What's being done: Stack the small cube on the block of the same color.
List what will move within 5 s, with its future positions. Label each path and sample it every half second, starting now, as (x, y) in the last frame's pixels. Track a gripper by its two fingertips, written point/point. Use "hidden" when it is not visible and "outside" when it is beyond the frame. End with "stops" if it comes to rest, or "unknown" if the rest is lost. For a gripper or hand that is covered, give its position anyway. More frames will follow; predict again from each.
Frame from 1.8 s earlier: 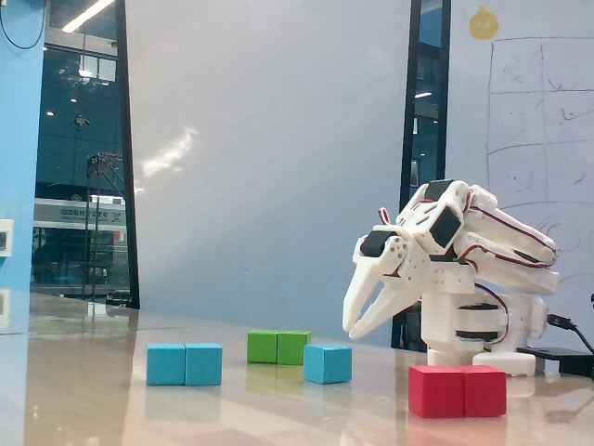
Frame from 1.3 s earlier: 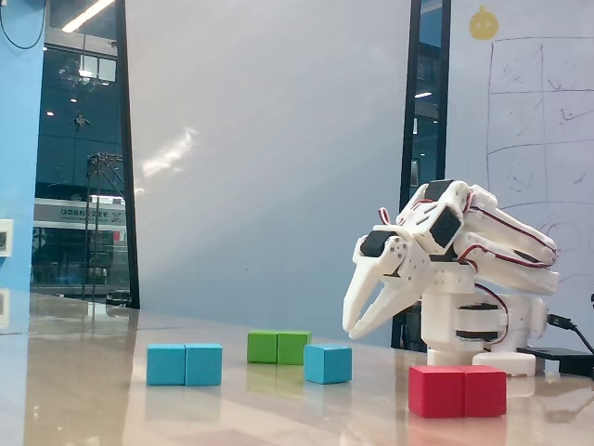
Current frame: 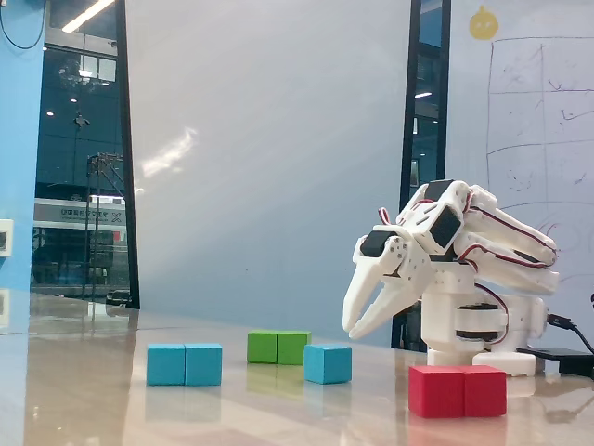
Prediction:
small blue cube: (328, 363) (328, 363) (328, 363) (328, 363) (328, 363) (328, 363) (328, 363) (328, 363) (328, 363) (320, 340) (288, 282)
gripper: (350, 335)/(350, 335) (351, 283)/(351, 283) (307, 208)/(307, 208) (341, 294)/(341, 294) (342, 321)/(342, 321) (332, 327)/(297, 319) (339, 353)/(307, 351) (339, 367)/(306, 367) (339, 371)/(308, 372) (339, 371)/(317, 372) (291, 296)/(270, 289)

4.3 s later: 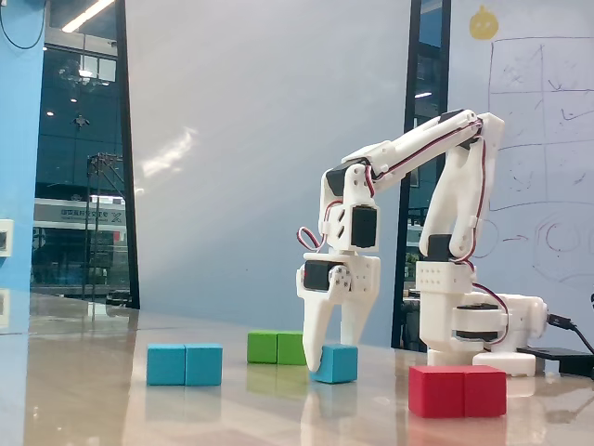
small blue cube: (333, 363) (301, 306) (272, 292) (246, 307) (220, 323) (209, 327) (200, 327) stops
gripper: (339, 371)/(317, 372) (316, 341)/(294, 339) (258, 278)/(236, 270) (229, 311)/(205, 306) (222, 332)/(197, 329) (213, 334)/(188, 330) (208, 338)/(182, 334) (209, 345)/(171, 341) (206, 345)/(163, 340) (182, 335)/(141, 326) (170, 301)/(134, 287)

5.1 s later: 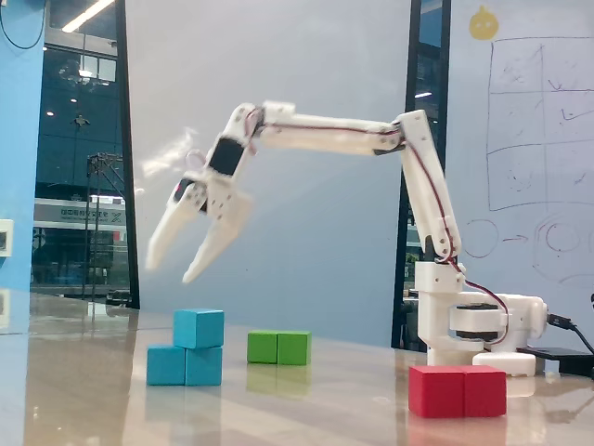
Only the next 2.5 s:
gripper: (176, 284)/(148, 272) (262, 263)/(253, 259) (359, 297)/(359, 297) (369, 347)/(369, 347) (365, 338)/(365, 338) (365, 338)/(365, 338)

